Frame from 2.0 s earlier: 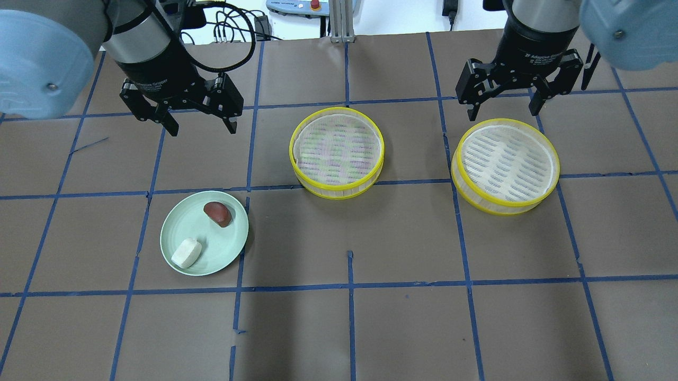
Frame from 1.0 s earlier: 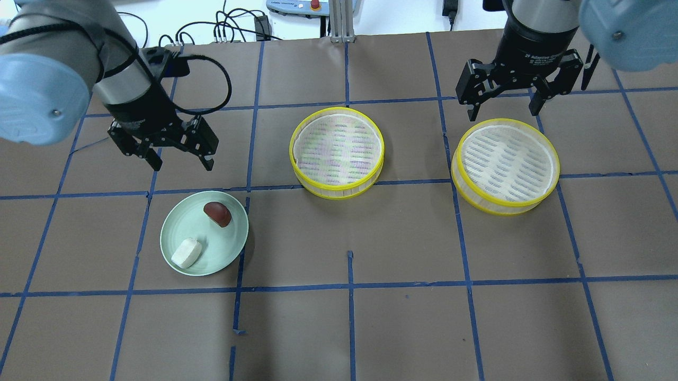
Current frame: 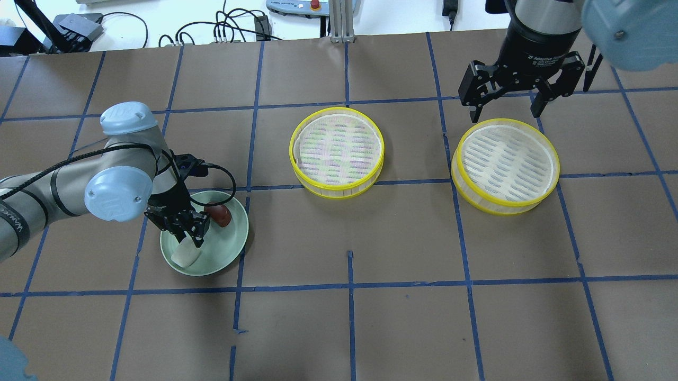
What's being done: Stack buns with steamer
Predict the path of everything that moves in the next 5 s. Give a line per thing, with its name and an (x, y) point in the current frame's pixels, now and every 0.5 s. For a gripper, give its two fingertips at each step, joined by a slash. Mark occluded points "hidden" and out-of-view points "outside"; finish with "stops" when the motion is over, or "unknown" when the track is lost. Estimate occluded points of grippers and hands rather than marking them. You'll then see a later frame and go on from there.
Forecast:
white bun: (186, 253) (196, 234) (241, 172) (296, 150) (334, 122) (327, 134) stops
brown bun: (217, 214) (217, 214) (217, 214) (217, 214) (217, 214) (217, 214) (217, 214) (217, 214) (216, 211) (206, 192) (199, 157)
yellow-rimmed steamer tray: (505, 166) (505, 166) (505, 166) (505, 166) (505, 166) (505, 166) (505, 166) (506, 165) (496, 146) (445, 120) (396, 121)
robot's left gripper: (183, 242)/(203, 245) (194, 228)/(199, 228) (236, 165)/(241, 163) (307, 112)/(310, 109) (314, 115)/(336, 97) (257, 133)/(294, 117) (190, 181)/(226, 176) (196, 213)/(228, 211) (206, 217)/(224, 215) (203, 195)/(207, 195) (192, 159)/(195, 158)
robot's right gripper: (475, 119)/(531, 114) (483, 108)/(537, 102) (503, 91)/(553, 85) (538, 92)/(582, 84) (540, 133)/(578, 127) (537, 158)/(572, 152) (542, 163)/(563, 160) (553, 154)/(556, 153) (545, 130)/(548, 130) (498, 112)/(501, 112) (448, 121)/(452, 121)

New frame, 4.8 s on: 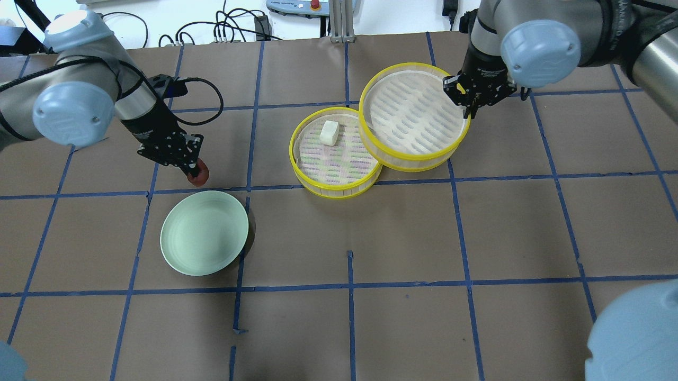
brown bun: (197, 173) (202, 141) (219, 126) (257, 118) (278, 118) (299, 118) (304, 118) (341, 124) (357, 132) (362, 137) (362, 137)
yellow-rimmed steamer tray: (414, 117) (377, 126) (349, 132) (341, 139) (339, 139) stops
robot's left gripper: (194, 176)/(197, 176) (197, 142)/(200, 141) (215, 128)/(218, 127) (255, 120)/(258, 118) (290, 123)/(293, 120) (298, 120)/(301, 117) (298, 120)/(303, 115) (286, 127)/(311, 105) (280, 129)/(313, 99) (263, 112)/(300, 82) (215, 110)/(264, 90)
robot's right gripper: (468, 115)/(472, 115) (426, 128)/(430, 129) (400, 137)/(403, 138) (390, 146)/(393, 146) (386, 150)/(389, 150) (384, 150)/(388, 150) (382, 148)/(385, 149) (381, 147)/(384, 148) (373, 144)/(394, 150) (394, 124)/(436, 128) (459, 113)/(513, 110)

